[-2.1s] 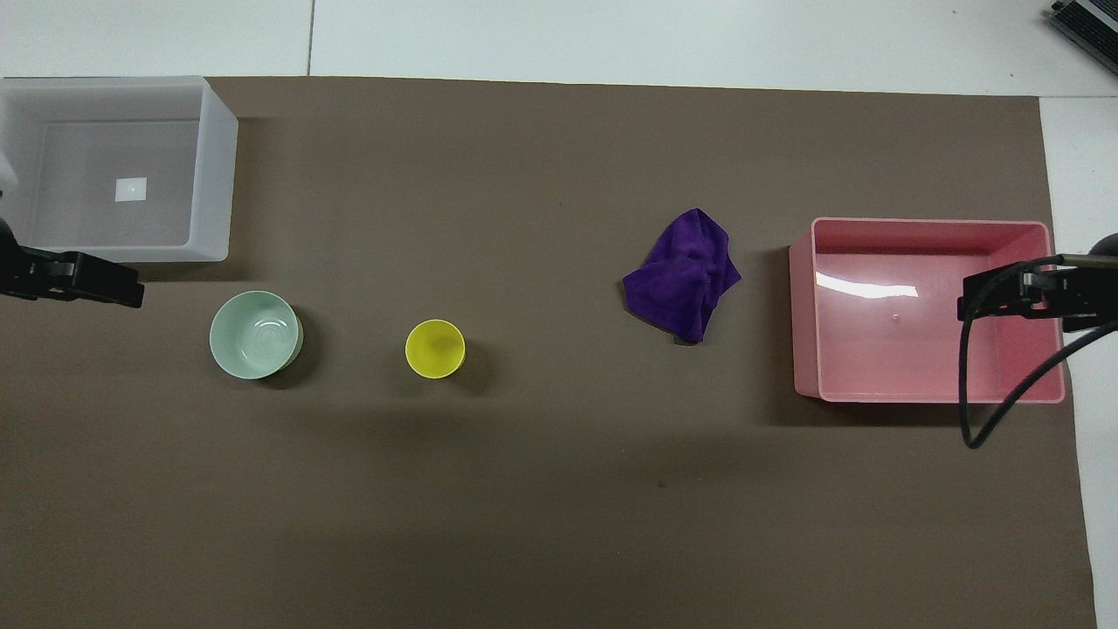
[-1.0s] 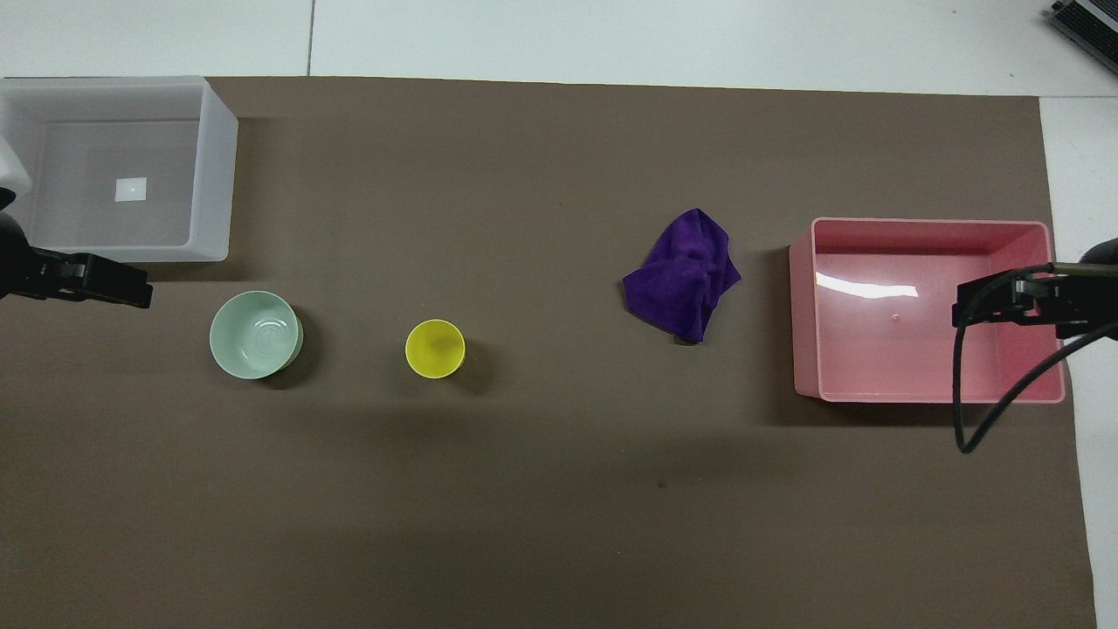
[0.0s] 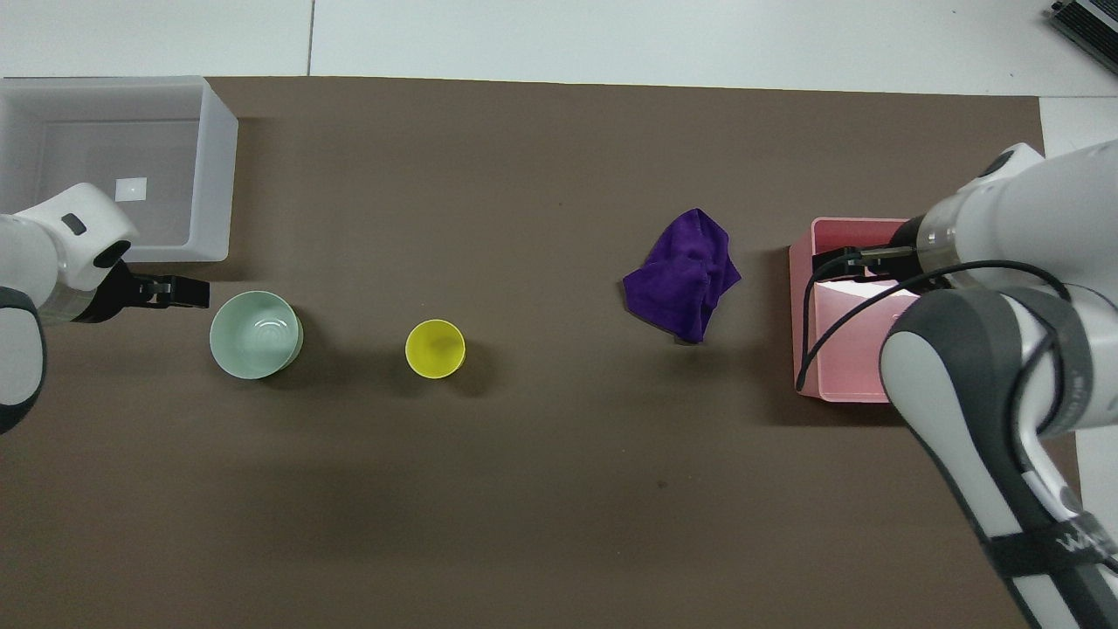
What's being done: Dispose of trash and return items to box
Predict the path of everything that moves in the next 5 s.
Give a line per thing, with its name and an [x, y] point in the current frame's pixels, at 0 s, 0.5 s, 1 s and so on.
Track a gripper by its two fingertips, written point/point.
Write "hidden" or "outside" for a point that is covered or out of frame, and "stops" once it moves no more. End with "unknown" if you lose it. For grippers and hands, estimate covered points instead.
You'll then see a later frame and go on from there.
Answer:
pale green bowl: [257, 335] [257, 335] [257, 335] [259, 335] [233, 295] [166, 210] [108, 157] [105, 159] [133, 183] stops
purple cloth: [681, 278] [681, 278] [681, 278] [681, 278] [694, 274] [757, 273] [872, 284] [913, 303] [919, 327] [903, 330] [903, 330]
robot's left gripper: [204, 295]/[130, 294] [228, 316]/[161, 317] [249, 316]/[192, 321] [233, 327]/[230, 328] [170, 279]/[168, 280] [130, 200]/[128, 200] [67, 164]/[66, 165] [75, 168]/[73, 169] [99, 192]/[98, 193] [102, 181]/[70, 192] [139, 170]/[71, 182]
robot's right gripper: [896, 270]/[821, 273] [766, 256]/[700, 259] [713, 264]/[653, 268] [712, 271]/[663, 275] [692, 277]/[685, 277] [759, 269]/[751, 269] [884, 279]/[875, 278] [943, 312]/[934, 312] [929, 324]/[920, 324] [943, 320]/[897, 320] [986, 307]/[914, 304]

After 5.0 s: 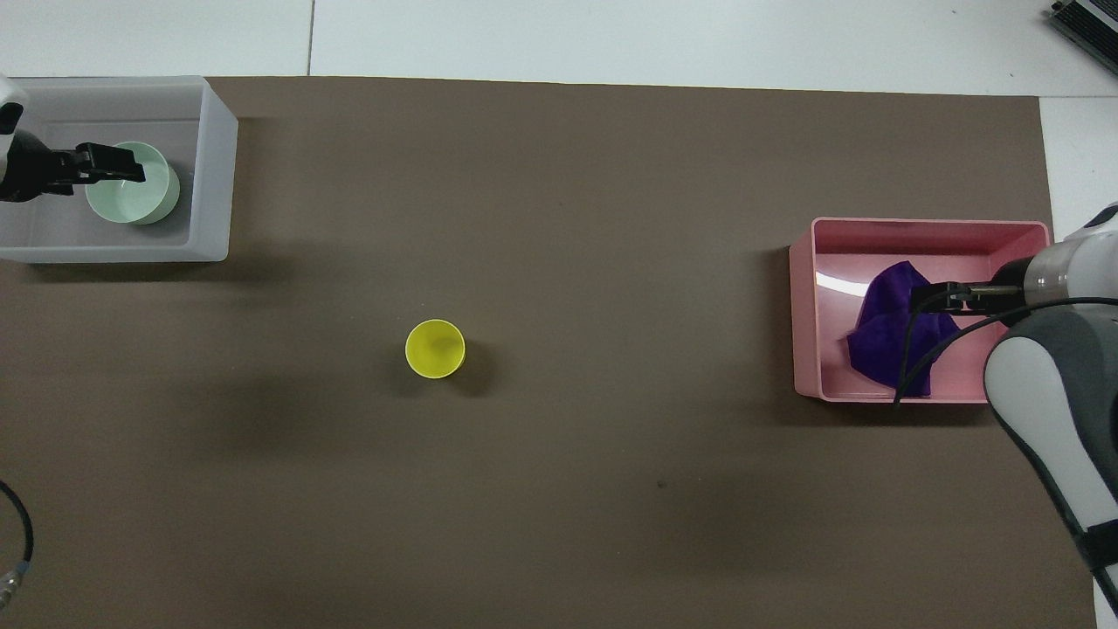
yellow cup: [435, 349] [435, 349] [435, 349] [435, 349] [434, 346] [393, 315] [237, 236] [103, 202] [47, 180] [80, 175] [93, 182]
robot's left gripper: [133, 168]/[66, 181] [272, 247]/[203, 251] [393, 305]/[328, 305] [435, 334]/[373, 331] [425, 342]/[401, 341] [391, 311]/[389, 311] [184, 230]/[182, 231] [7, 193]/[5, 194] [23, 170]/[21, 171] [64, 181]/[62, 181] [89, 196]/[83, 197]
robot's right gripper: [985, 307]/[913, 305] [993, 299]/[910, 288] [1105, 316]/[1003, 299] [1110, 324]/[1007, 308] [1106, 330]/[1004, 315] [1097, 329]/[995, 318] stops

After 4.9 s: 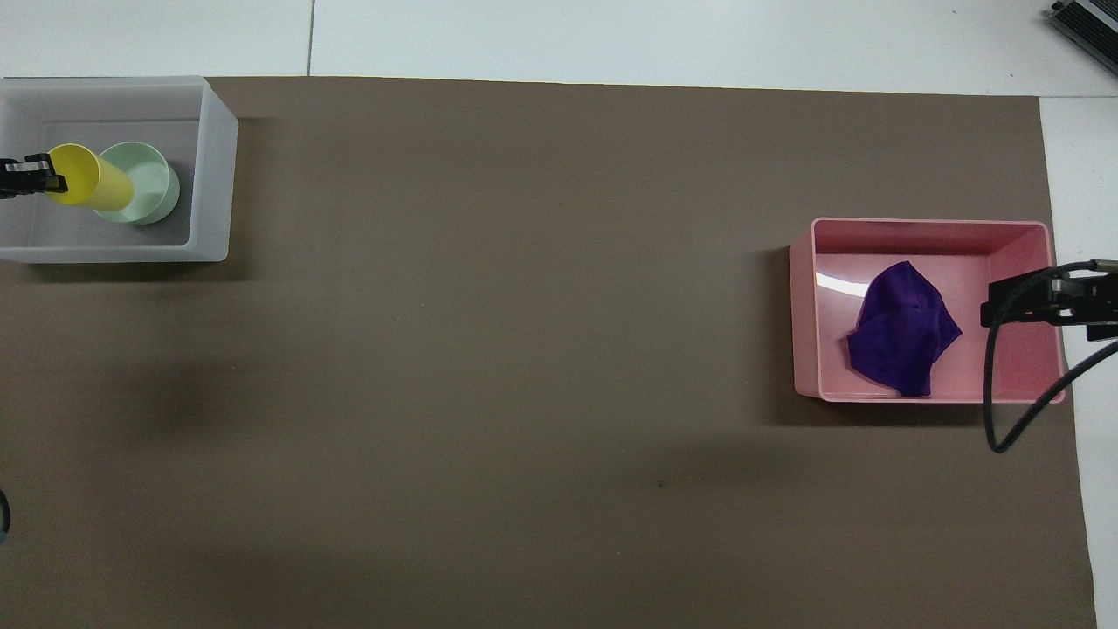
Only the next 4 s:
yellow cup: [87, 178] [115, 197] stops
robot's left gripper: [86, 196]/[83, 196] [108, 186]/[69, 192] [134, 164]/[65, 167] [196, 219]/[122, 212] [207, 282]/[127, 274] [168, 256]/[80, 248] [145, 276]/[52, 267] [145, 293]/[53, 286] [135, 293]/[41, 291]

